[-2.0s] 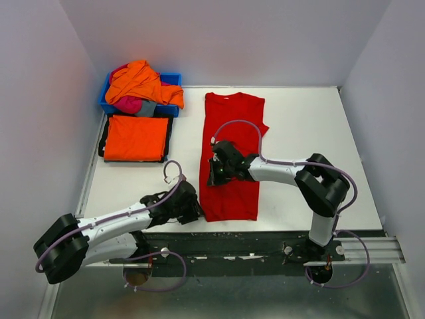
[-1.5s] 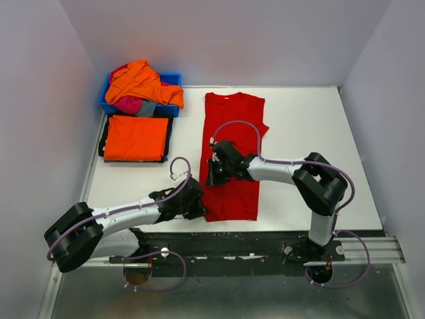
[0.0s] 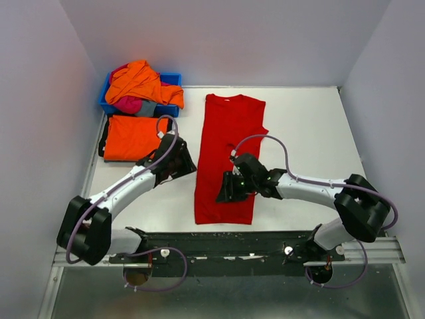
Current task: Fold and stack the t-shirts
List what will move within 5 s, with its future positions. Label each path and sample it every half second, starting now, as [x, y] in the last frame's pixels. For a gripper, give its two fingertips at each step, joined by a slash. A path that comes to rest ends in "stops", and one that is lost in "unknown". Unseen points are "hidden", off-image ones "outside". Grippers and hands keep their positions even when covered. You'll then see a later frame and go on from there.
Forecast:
robot's left gripper: [186, 172]/[196, 169] [201, 140]/[209, 137] [212, 114]/[219, 111] [212, 112]/[218, 108] [212, 112]/[218, 108] [208, 116]/[215, 111] [222, 114]/[229, 110] stops
robot's right gripper: [216, 201]/[224, 201] [213, 215]/[219, 216] [216, 220]/[216, 220] [220, 227]/[220, 227] [220, 233]/[225, 233] [235, 200]/[241, 202] [243, 209]/[252, 209] [241, 211]/[249, 209] [247, 215]/[250, 215] [248, 215]/[248, 215] [258, 219]/[258, 219]

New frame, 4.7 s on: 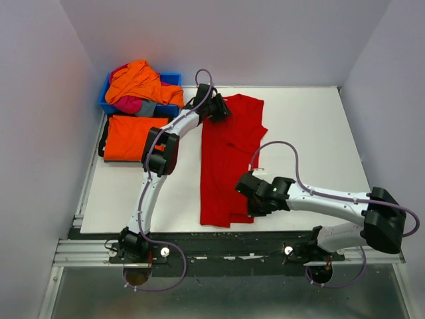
robot's left gripper: [223, 117]/[230, 114] [223, 117]/[229, 113] [223, 116]/[229, 113] [222, 117]/[229, 113] [215, 115]/[225, 111] [217, 118]/[226, 114] [217, 119]/[226, 116] [213, 118]/[223, 114] [201, 180]/[211, 178] [209, 199]/[220, 198] [212, 208]/[216, 208]
robot's right gripper: [251, 214]/[251, 214] [259, 219]/[259, 219] [269, 218]/[269, 218] [257, 214]/[264, 214] [249, 215]/[253, 215] [250, 217]/[250, 217] [252, 216]/[252, 216] stops

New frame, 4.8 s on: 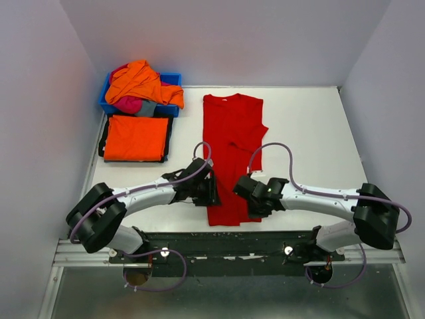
robot's left gripper: [213, 205]/[221, 204] [213, 208]/[217, 208] [212, 208]/[217, 208] [211, 208]/[215, 208] [206, 208]/[211, 207] [206, 208]/[211, 207] [207, 208]/[211, 207] [201, 209]/[209, 209] [212, 195]/[222, 196] [220, 153]/[230, 151] [227, 140]/[235, 137]
robot's right gripper: [251, 216]/[255, 215] [252, 218]/[254, 217] [252, 216]/[253, 216] [252, 216]/[252, 216] [253, 215]/[253, 215] [257, 217]/[257, 217] [267, 222]/[267, 222] [263, 219]/[269, 220] [249, 210]/[253, 210] [234, 216]/[239, 216] [240, 219]/[240, 219]

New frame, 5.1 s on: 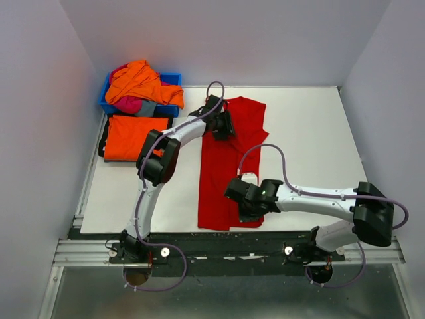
robot's left gripper: [227, 138]/[236, 136] [227, 139]/[236, 136] [225, 139]/[236, 136] [228, 196]/[239, 197] [230, 209]/[241, 211] [234, 217]/[236, 218] [239, 217]/[239, 217] [243, 209]/[250, 210] [213, 199]/[223, 200] [197, 214]/[207, 214] [194, 221]/[205, 220]
robot's right gripper: [242, 220]/[242, 220] [237, 223]/[246, 222] [265, 181]/[270, 182] [258, 162]/[263, 163] [258, 161]/[258, 161] [258, 159]/[258, 159] [262, 151]/[262, 151] [266, 164]/[272, 167] [260, 203]/[268, 205] [260, 217]/[262, 218] [261, 221]/[269, 222]

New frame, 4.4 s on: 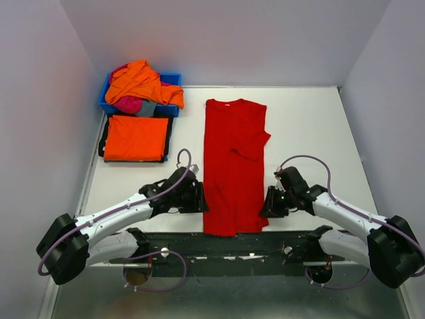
red t-shirt: [234, 167] [235, 167] [235, 168] [235, 168] [235, 164] [236, 153] [237, 143] [237, 140] stops
robot's left gripper: [198, 211]/[209, 210] [194, 219]/[205, 218] [195, 228]/[204, 227] [203, 229]/[207, 229] [211, 222]/[211, 222] [214, 171]/[214, 171] [211, 143]/[211, 143] [211, 133]/[211, 133] [203, 137]/[211, 130] [200, 164]/[207, 160] [207, 163]/[212, 161]
robot's right gripper: [259, 215]/[263, 216] [261, 218]/[269, 220] [260, 226]/[266, 227] [262, 227]/[262, 227] [263, 215]/[263, 215] [270, 176]/[270, 176] [264, 154]/[264, 154] [264, 139]/[264, 139] [261, 137]/[271, 141] [267, 169]/[272, 171] [266, 168]/[269, 169]

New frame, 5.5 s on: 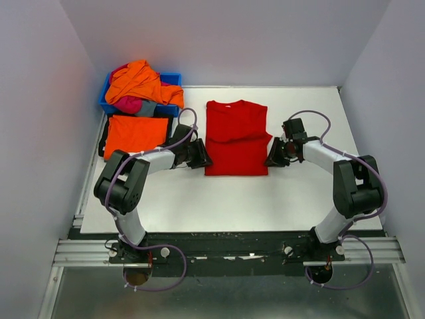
robot's left gripper: [207, 164]/[212, 162] [203, 165]/[210, 163] [207, 164]/[212, 162] [210, 163]/[212, 162] [210, 162]/[210, 162] [206, 167]/[206, 167] [205, 170]/[206, 170] [198, 174]/[205, 172] [201, 178]/[204, 176] stops
robot's right gripper: [265, 164]/[268, 165] [266, 162]/[266, 162] [265, 162]/[265, 162] [264, 162]/[267, 163] [265, 163]/[265, 163] [266, 166]/[266, 166] [264, 173]/[269, 175] [260, 182]/[264, 183] [262, 183]/[262, 183] [262, 183]/[262, 183] [267, 180]/[267, 180]

